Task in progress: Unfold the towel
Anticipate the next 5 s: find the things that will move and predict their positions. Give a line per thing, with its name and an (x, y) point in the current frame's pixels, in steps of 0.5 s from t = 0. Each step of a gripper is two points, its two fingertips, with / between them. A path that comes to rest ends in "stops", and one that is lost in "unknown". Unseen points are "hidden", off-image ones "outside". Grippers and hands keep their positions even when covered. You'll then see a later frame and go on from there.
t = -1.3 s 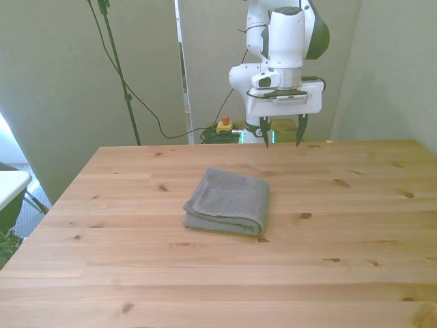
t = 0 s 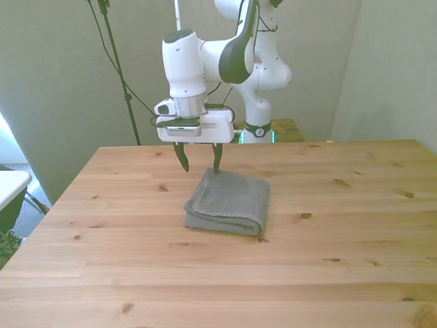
gray towel: (229, 203) (229, 203) (229, 203) (229, 203) (229, 203) (229, 203) (229, 204) (236, 205) (247, 206) (268, 206) (269, 209)
gripper: (188, 168)/(215, 170) (201, 173)/(228, 169) (202, 172)/(228, 167) (201, 174)/(226, 168) (202, 179)/(227, 173) (205, 179)/(226, 173) (209, 178)/(220, 175) (222, 170)/(222, 170) (281, 156)/(281, 156) (317, 165)/(317, 165) (314, 166)/(323, 161)

